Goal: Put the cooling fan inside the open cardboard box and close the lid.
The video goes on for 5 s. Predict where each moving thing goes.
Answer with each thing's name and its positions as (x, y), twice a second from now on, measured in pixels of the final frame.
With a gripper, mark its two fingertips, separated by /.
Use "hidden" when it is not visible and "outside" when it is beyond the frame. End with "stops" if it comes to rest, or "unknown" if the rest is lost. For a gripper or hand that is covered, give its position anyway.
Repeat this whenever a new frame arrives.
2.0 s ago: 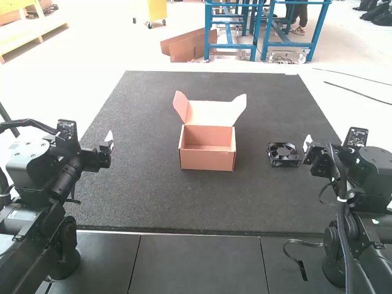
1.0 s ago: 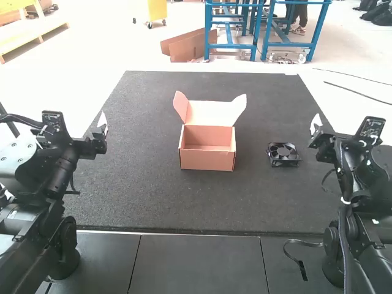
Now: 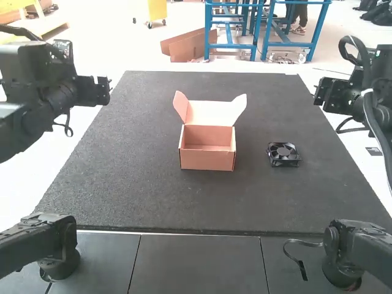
black cooling fan: (284, 154) (284, 154) (284, 154) (284, 154) (284, 154) (284, 154) (284, 154) (284, 154) (288, 149) (283, 141) (264, 128)
robot's left gripper: (72, 80)/(108, 82) (100, 96)/(130, 98) (135, 107)/(162, 114) (136, 101)/(163, 108) (126, 104)/(153, 110) (136, 111)/(162, 119) (136, 110)/(162, 118) (136, 111)/(162, 119) (136, 112)/(162, 120) (135, 118)/(162, 126) (133, 116)/(160, 124)
robot's right gripper: (317, 90)/(352, 93) (303, 112)/(334, 115) (306, 135)/(336, 139) (300, 145)/(328, 148) (296, 147)/(323, 149) (295, 145)/(320, 147) (296, 150)/(321, 151) (296, 155)/(318, 157) (300, 157)/(300, 157) (309, 135)/(309, 135) (292, 127)/(292, 127)

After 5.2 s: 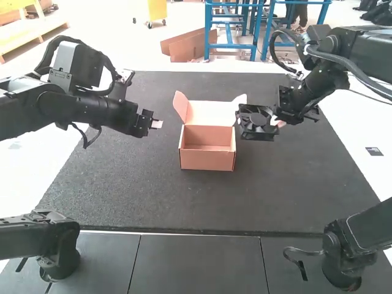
black cooling fan: (256, 123) (226, 129) (220, 134) (213, 139) (209, 145) (208, 151) stops
robot's left gripper: (132, 116)/(159, 124) (130, 116)/(157, 124) (128, 121)/(155, 129) (128, 121)/(155, 130) (128, 120)/(155, 129) (130, 119)/(157, 126) (125, 107)/(154, 107) (132, 111)/(159, 111) (140, 104)/(166, 104) (143, 99)/(168, 98) (154, 95)/(178, 94)
robot's right gripper: (274, 125)/(274, 125) (243, 132)/(243, 132) (226, 127)/(226, 127) (224, 134)/(224, 134) (218, 144)/(224, 144) (194, 97)/(219, 105) (239, 74)/(267, 81) (240, 94)/(266, 99) (231, 103)/(255, 107) (234, 96)/(257, 101) (237, 97)/(258, 101)

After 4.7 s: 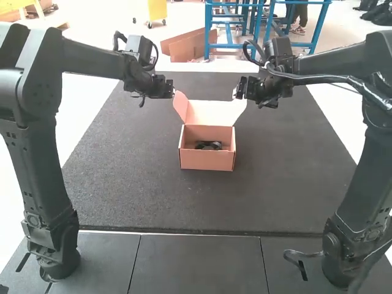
robot's left gripper: (146, 94)/(170, 93) (160, 96)/(183, 95) (161, 96)/(184, 95) (161, 96)/(184, 95) (161, 96)/(184, 95) (164, 99)/(188, 98) (164, 102)/(188, 102) (161, 92)/(185, 90) (147, 87)/(173, 85) (136, 96)/(163, 95) (142, 100)/(168, 99)
robot's right gripper: (235, 97)/(257, 101) (238, 100)/(257, 104) (240, 96)/(253, 99) (242, 103)/(249, 104) (245, 97)/(245, 97) (238, 95)/(238, 95) (234, 95)/(234, 95) (237, 100)/(237, 100) (238, 102)/(238, 102) (235, 103)/(235, 103) (236, 107)/(236, 107)

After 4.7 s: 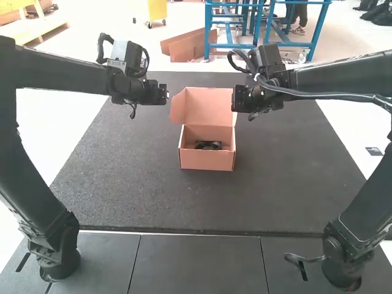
pink cardboard box with lid: (206, 129) (207, 130) (208, 131) (208, 132) (208, 135) (208, 141) (208, 140) (208, 141) (208, 141) (208, 148) (208, 148)
robot's left gripper: (138, 97)/(164, 96) (148, 103)/(174, 103) (154, 107)/(180, 107) (162, 118)/(188, 120) (158, 126)/(183, 128) (152, 133)/(178, 136) (137, 125)/(164, 129) (154, 88)/(180, 92) (185, 100)/(210, 106) (184, 127)/(208, 136) (185, 136)/(209, 146)
robot's right gripper: (236, 105)/(236, 105) (236, 108)/(236, 108) (234, 114)/(234, 114) (235, 121)/(235, 121) (233, 131)/(233, 131) (231, 143)/(239, 142) (226, 112)/(253, 110) (241, 110)/(270, 106) (249, 105)/(278, 103) (249, 107)/(278, 105) (250, 115)/(279, 112)

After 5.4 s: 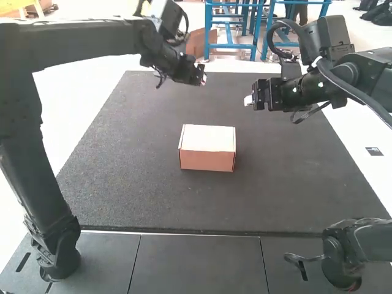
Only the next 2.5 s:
robot's left gripper: (174, 77)/(201, 81) (140, 73)/(167, 74) (116, 92)/(145, 93) (97, 111)/(128, 114) (93, 108)/(126, 116) (101, 126)/(132, 136)
robot's right gripper: (247, 103)/(276, 101) (266, 76)/(297, 76) (292, 97)/(325, 99) (312, 96)/(349, 99) (299, 114)/(335, 112) (295, 138)/(326, 136)

